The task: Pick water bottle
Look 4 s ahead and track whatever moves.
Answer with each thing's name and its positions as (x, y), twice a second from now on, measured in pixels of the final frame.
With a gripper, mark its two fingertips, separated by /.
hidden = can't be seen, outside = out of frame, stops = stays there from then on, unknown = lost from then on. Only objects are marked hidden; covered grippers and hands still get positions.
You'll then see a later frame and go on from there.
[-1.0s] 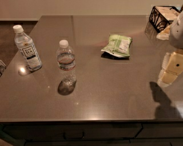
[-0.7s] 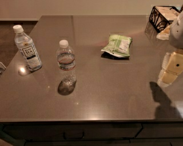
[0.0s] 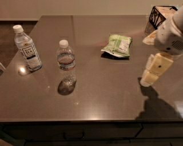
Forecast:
clear water bottle with red-edged label: (67, 63) (67, 63) (67, 63) (67, 63) (67, 63) (67, 63) (65, 64) (69, 56) (76, 41)
robot gripper: (145, 84)/(144, 41) (117, 78)/(123, 38) (93, 72)/(104, 33) (80, 73)/(91, 35) (69, 76)/(80, 38) (61, 74)/(71, 41) (55, 69)/(63, 47) (59, 59)/(67, 38) (66, 42)/(75, 21)

